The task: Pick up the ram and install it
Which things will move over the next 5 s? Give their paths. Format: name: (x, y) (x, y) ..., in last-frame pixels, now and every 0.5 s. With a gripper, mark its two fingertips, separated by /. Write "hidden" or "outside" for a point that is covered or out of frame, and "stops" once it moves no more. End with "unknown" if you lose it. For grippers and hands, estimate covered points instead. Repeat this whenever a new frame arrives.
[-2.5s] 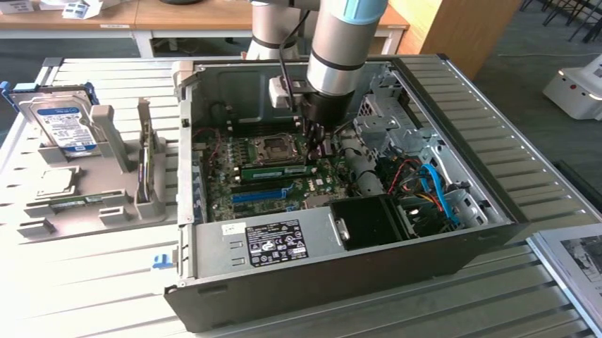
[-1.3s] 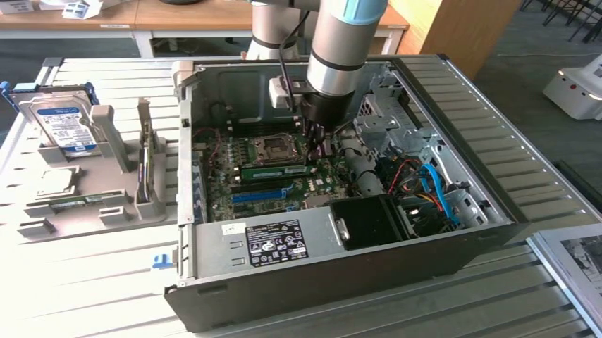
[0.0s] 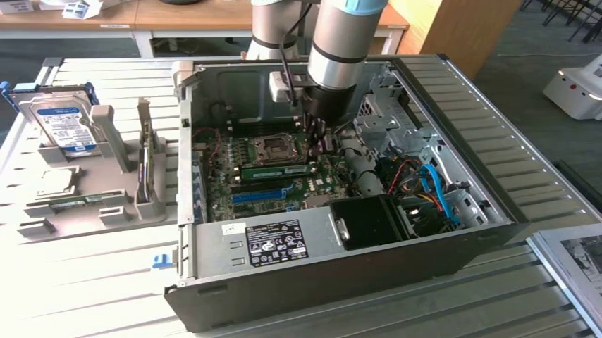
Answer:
black robot gripper: (312, 160)/(311, 157) (313, 157)/(312, 154) (313, 155)/(312, 152) (313, 154)/(312, 151) (312, 154)/(312, 151) (308, 154)/(307, 151) (302, 154)/(301, 151) (297, 155)/(296, 152) (290, 155)/(289, 153) (284, 156)/(283, 153) (277, 157)/(276, 154)

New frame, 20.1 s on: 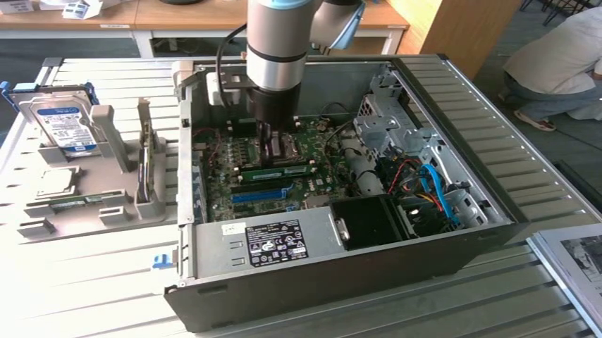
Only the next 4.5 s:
black robot gripper: (266, 162)/(265, 160) (266, 158)/(265, 155) (266, 154)/(265, 151) (267, 150)/(266, 147) (267, 146)/(266, 143) (268, 142)/(267, 139) (268, 138)/(267, 135) (268, 133)/(267, 131) (269, 129)/(268, 126) (269, 125)/(268, 122)

